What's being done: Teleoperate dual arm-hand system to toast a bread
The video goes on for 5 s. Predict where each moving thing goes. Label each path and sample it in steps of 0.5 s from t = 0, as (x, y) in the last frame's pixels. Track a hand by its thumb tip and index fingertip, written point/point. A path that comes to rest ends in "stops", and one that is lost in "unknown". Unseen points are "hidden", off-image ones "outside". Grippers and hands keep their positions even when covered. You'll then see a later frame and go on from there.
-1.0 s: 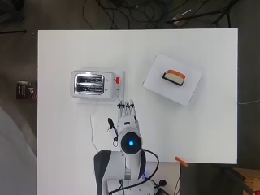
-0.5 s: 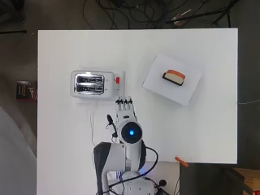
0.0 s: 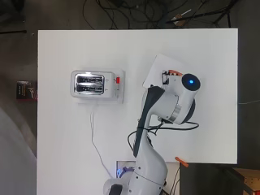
slice of bread: (175, 76) (175, 76) (153, 77) (131, 78) (108, 78) (86, 85) (85, 80) (82, 82) (85, 79) (86, 80) (87, 81)
five-fingered robot hand: (158, 93)/(164, 76) (179, 83)/(181, 76) (156, 83)/(158, 75) (133, 82)/(136, 74) (110, 82)/(113, 74) (90, 88)/(91, 80) (89, 84)/(91, 76) (87, 86)/(89, 77) (92, 88)/(90, 67) (98, 82)/(101, 63) (104, 77)/(112, 58)

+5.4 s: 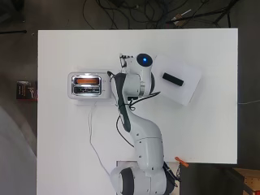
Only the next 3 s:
five-fingered robot hand: (108, 72)/(121, 55) (111, 75)/(123, 60) (114, 78)/(126, 66) (116, 81)/(129, 71) (104, 79)/(115, 63) (108, 82)/(119, 69) (113, 79)/(124, 69)

